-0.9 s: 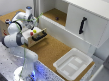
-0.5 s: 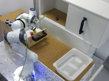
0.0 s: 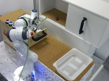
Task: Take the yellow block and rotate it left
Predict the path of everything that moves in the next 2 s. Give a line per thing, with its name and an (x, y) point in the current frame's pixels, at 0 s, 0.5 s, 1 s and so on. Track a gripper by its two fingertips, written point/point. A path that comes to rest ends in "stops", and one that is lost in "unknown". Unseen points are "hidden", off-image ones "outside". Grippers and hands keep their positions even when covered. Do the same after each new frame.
yellow block: (35, 31) (35, 31) (34, 30) (34, 28) (34, 26)
gripper: (37, 30)/(32, 27) (37, 31)/(33, 28) (36, 30)/(34, 29) (35, 27)/(33, 26) (36, 25)/(34, 24)

